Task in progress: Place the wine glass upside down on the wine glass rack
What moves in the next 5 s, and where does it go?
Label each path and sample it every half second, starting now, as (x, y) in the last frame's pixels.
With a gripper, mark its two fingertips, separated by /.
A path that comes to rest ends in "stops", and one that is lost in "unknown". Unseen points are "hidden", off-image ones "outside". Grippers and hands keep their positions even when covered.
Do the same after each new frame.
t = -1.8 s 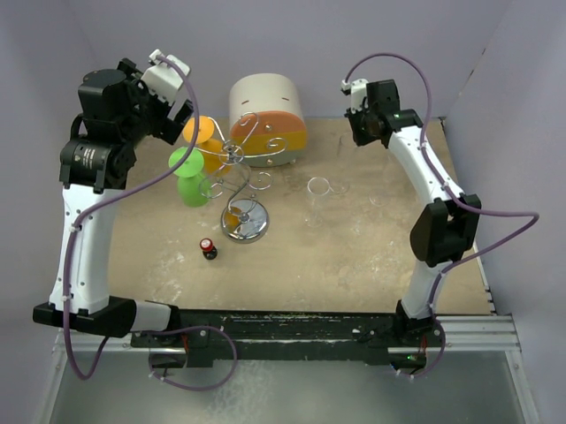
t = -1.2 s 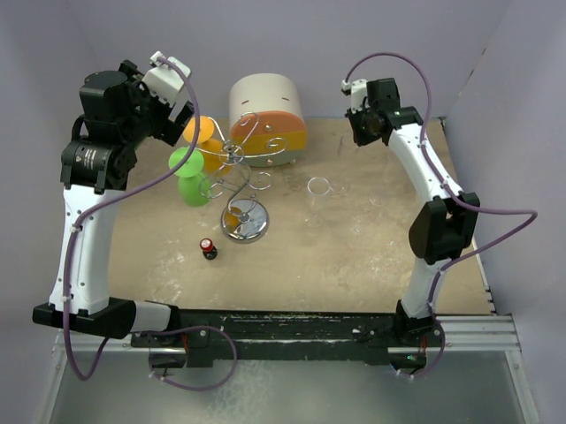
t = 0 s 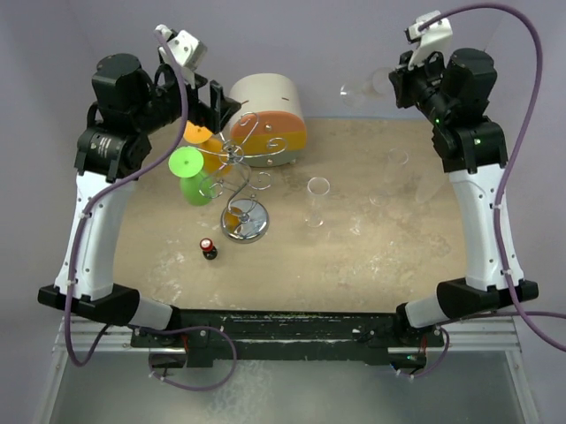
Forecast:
clear wine glass: (370, 87) (343, 82) (328, 92) (325, 94) (325, 95) (293, 76) (244, 53) (197, 34) (208, 64) (221, 98) (235, 119)
robot's left gripper: (209, 80)/(240, 103) (253, 80)/(275, 92) (266, 87)/(282, 92) (279, 98)/(283, 99) (281, 100)/(281, 100) (252, 80)/(252, 80) (187, 49)/(187, 49) (132, 21)/(132, 21) (174, 36)/(174, 36) (204, 59)/(204, 59) (218, 78)/(218, 78)
robot's right gripper: (392, 72)/(393, 72) (375, 65)/(375, 64) (361, 71)/(361, 71) (359, 72)/(359, 71) (357, 75)/(358, 75) (354, 86)/(371, 70) (362, 88)/(391, 66) (364, 97)/(395, 77) (379, 135)/(408, 120) (382, 145)/(411, 128) (385, 144)/(413, 128)

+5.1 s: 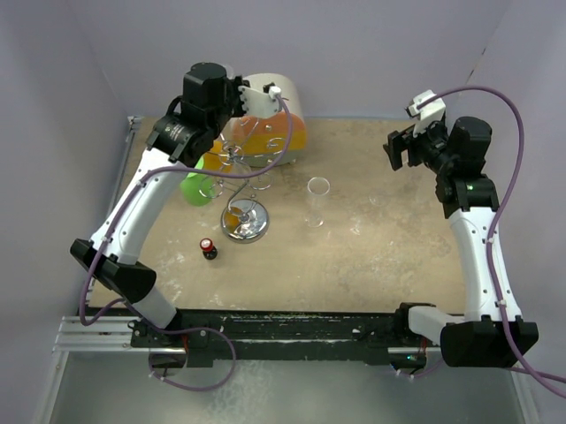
clear wine glass: (237, 122) (243, 134) (244, 139) (248, 143) (254, 146) (257, 145) (259, 144) (257, 144) (254, 146) (251, 149) (250, 150)
robot's left gripper: (220, 80)/(220, 80) (228, 95)/(228, 95) (230, 103)/(230, 103) (233, 109)/(233, 109) (242, 114)/(242, 114) (249, 110)/(249, 110) (249, 108)/(249, 108) (244, 110)/(244, 110) (242, 115)/(242, 115) (244, 118)/(244, 118) (243, 121)/(243, 121)

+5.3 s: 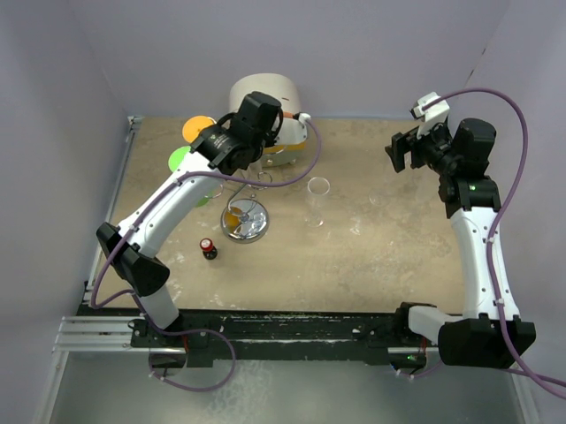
clear wine glass: (389, 175) (389, 175) (389, 175) (389, 175) (389, 175) (389, 175) (389, 175) (391, 175) (393, 174) (388, 149) (366, 126)
robot's left gripper: (243, 121)/(244, 123) (242, 119)/(244, 127) (241, 116)/(244, 131) (241, 112)/(247, 134) (242, 106)/(250, 131) (223, 85)/(250, 124) (214, 89)/(245, 125) (214, 87)/(245, 123) (212, 87)/(244, 123) (201, 86)/(236, 116) (231, 99)/(262, 126)
robot's right gripper: (386, 147)/(414, 131) (387, 147)/(415, 131) (386, 147)/(414, 131) (386, 147)/(414, 131) (386, 147)/(414, 131) (402, 144)/(432, 132) (403, 155)/(424, 148) (406, 156)/(415, 153) (408, 158)/(408, 157) (409, 131)/(409, 131) (393, 97)/(393, 96)

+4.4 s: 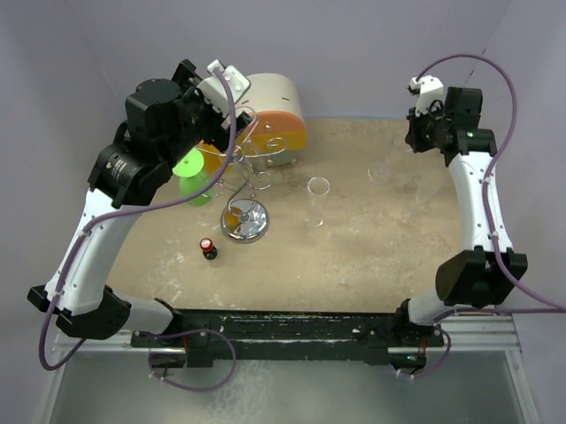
clear wine glass: (394, 155) (371, 132) (348, 109) (339, 101) (338, 103) (336, 104) (328, 106) (308, 99) (297, 101) (300, 114) (301, 123)
robot's left gripper: (202, 86)/(236, 117) (223, 97)/(256, 125) (253, 95)/(282, 115) (269, 102)/(286, 112) (279, 111)/(288, 115) (281, 111)/(281, 111) (273, 106)/(273, 106) (251, 97)/(251, 97) (226, 83)/(226, 83) (251, 90)/(251, 90) (263, 89)/(263, 89)
robot's right gripper: (408, 138)/(409, 138) (398, 106)/(399, 106) (380, 80)/(380, 79) (376, 84)/(376, 84) (374, 86)/(374, 86) (371, 89)/(371, 88) (366, 97)/(372, 90) (368, 105)/(388, 84) (373, 111)/(407, 89) (378, 152)/(409, 135) (388, 160)/(418, 146)

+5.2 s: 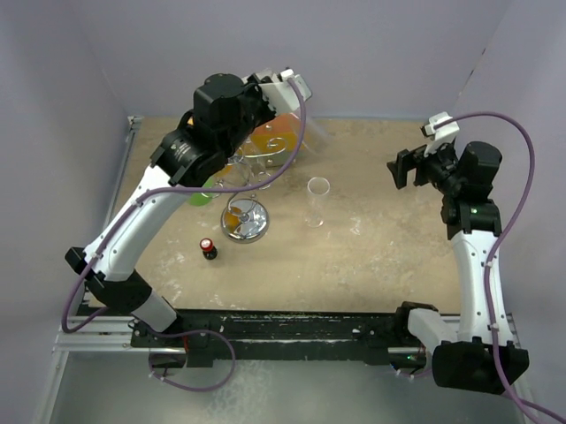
clear wine glass: (300, 124) (292, 132) (288, 141) (279, 151) (275, 160) (276, 169) (280, 177) (288, 175) (286, 171) stops
robot's left gripper: (260, 88)/(260, 88) (258, 94)/(258, 94) (260, 105)/(260, 105) (259, 116)/(259, 116) (255, 125)/(255, 125) (258, 136)/(258, 136) (266, 141)/(266, 141) (275, 139)/(275, 139) (269, 135)/(269, 135) (268, 135)/(268, 135) (268, 140)/(268, 142)

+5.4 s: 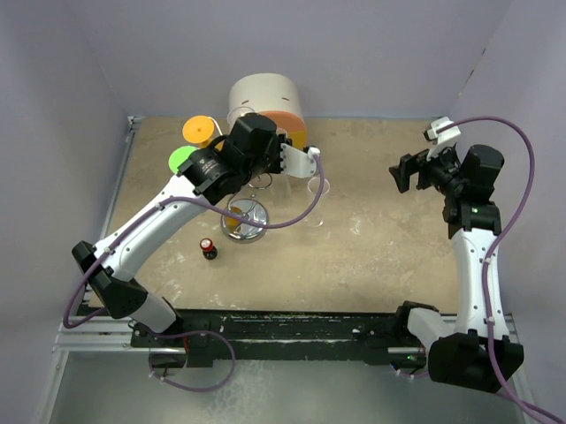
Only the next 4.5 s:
clear wine glass: (430, 186) (430, 186) (430, 186) (430, 186) (430, 186) (430, 186) (428, 188) (418, 190) (386, 164) (366, 122)
robot's left gripper: (267, 140)/(267, 143) (262, 138)/(263, 146) (256, 131)/(257, 147) (250, 122)/(258, 154) (247, 119)/(258, 156) (247, 119)/(258, 157) (247, 120)/(258, 159) (245, 115)/(258, 155) (227, 97)/(254, 134) (228, 94)/(261, 122)
robot's right gripper: (391, 167)/(420, 153) (391, 167)/(420, 153) (393, 166)/(422, 152) (422, 157)/(456, 151) (441, 172)/(469, 173) (438, 175)/(454, 175) (442, 179)/(447, 179) (435, 175)/(436, 175) (407, 148)/(407, 148) (400, 106)/(400, 105)

